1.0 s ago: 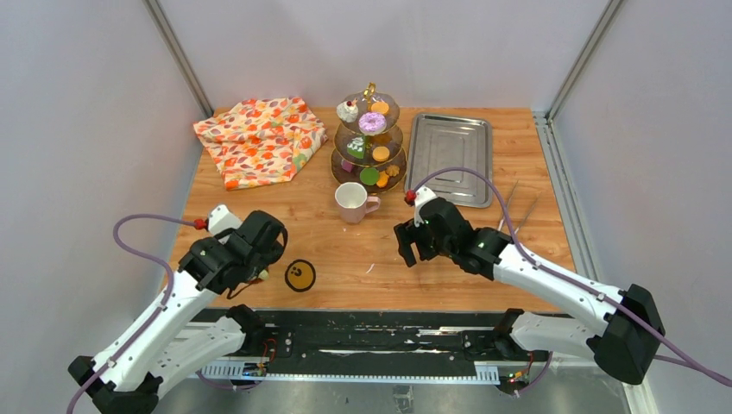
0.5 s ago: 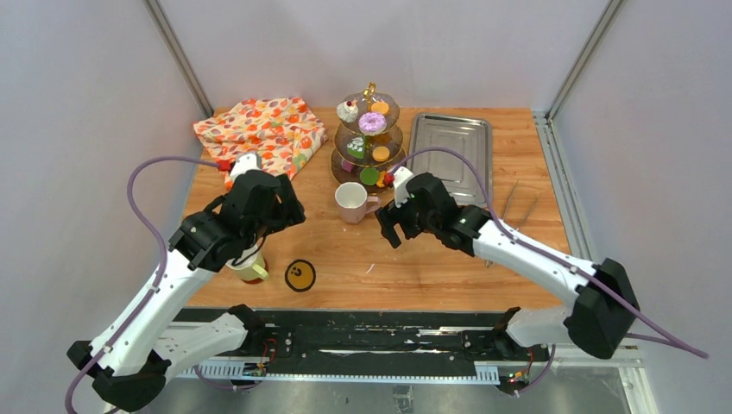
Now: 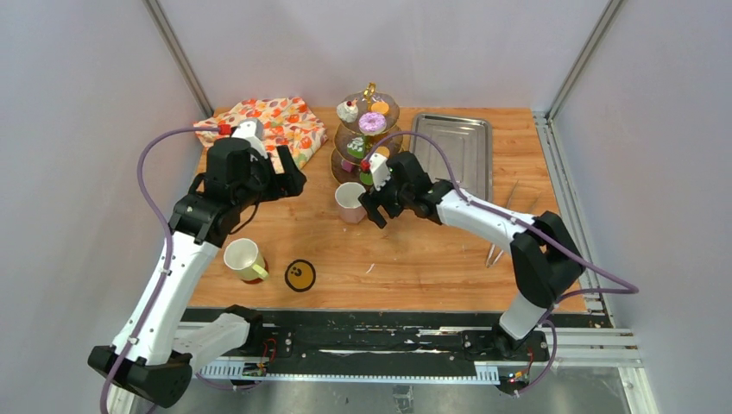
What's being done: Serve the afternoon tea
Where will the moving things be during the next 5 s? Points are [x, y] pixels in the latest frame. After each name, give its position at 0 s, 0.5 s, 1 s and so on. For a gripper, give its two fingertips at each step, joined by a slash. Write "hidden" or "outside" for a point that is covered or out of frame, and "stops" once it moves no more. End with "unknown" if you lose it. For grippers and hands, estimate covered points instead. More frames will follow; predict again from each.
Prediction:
pink mug: [356, 202] [356, 202] [355, 203] [339, 219] [307, 255] [302, 265] stops
robot's left gripper: [273, 182]/[305, 177] [273, 189]/[303, 183] [272, 190]/[301, 184] [244, 196]/[274, 182] [229, 207]/[257, 188] [232, 209]/[259, 190] [233, 210]/[260, 191] [233, 210]/[260, 191] [248, 197]/[277, 181] [276, 166]/[313, 167] [258, 172]/[296, 174]
robot's right gripper: [369, 217]/[387, 197] [369, 217]/[378, 205] [367, 215]/[369, 213] [356, 231]/[358, 227] [323, 266]/[325, 262] [321, 276]/[323, 271] [313, 278]/[315, 274] [311, 284]/[322, 260] [378, 201]/[404, 186] [468, 166]/[506, 166] [478, 174]/[516, 176]

